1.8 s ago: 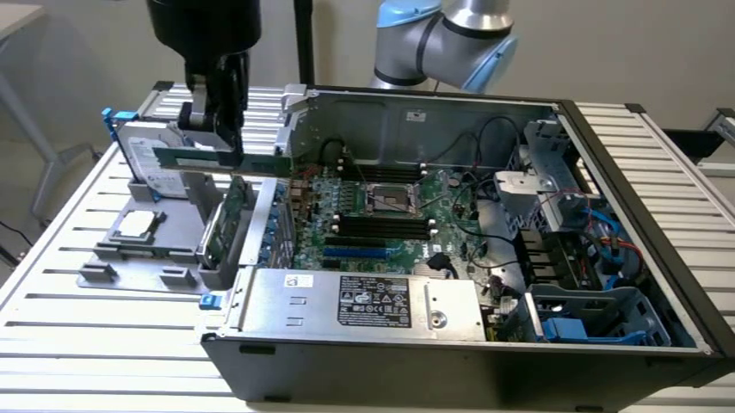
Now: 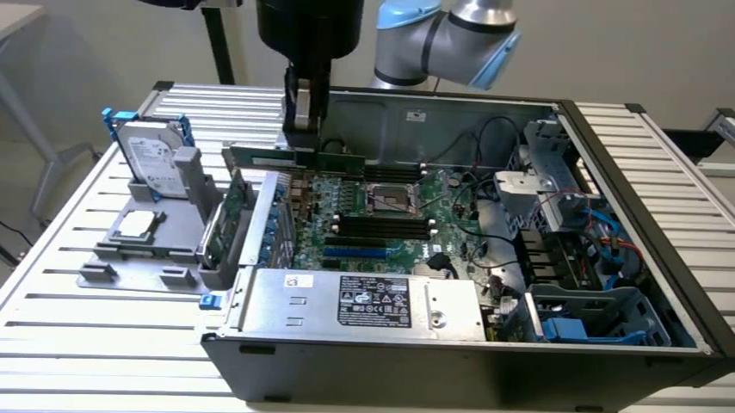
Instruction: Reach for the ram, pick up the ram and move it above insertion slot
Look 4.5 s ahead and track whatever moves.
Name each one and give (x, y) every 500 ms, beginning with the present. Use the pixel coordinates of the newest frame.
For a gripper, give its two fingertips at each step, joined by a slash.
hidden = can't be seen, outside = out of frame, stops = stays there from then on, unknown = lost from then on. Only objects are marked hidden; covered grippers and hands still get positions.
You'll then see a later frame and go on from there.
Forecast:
green RAM stick: (297, 161) (319, 163) (335, 164) (351, 164) (366, 164) (379, 162) (387, 157) (389, 152) (390, 148) (392, 145)
gripper: (312, 161)/(312, 164) (329, 163)/(329, 165) (345, 164)/(345, 167) (361, 165)/(361, 167) (377, 165)/(377, 167) (391, 163)/(391, 166) (397, 158)/(398, 160) (400, 152)/(400, 154) (400, 148)/(400, 150) (401, 145)/(402, 147)

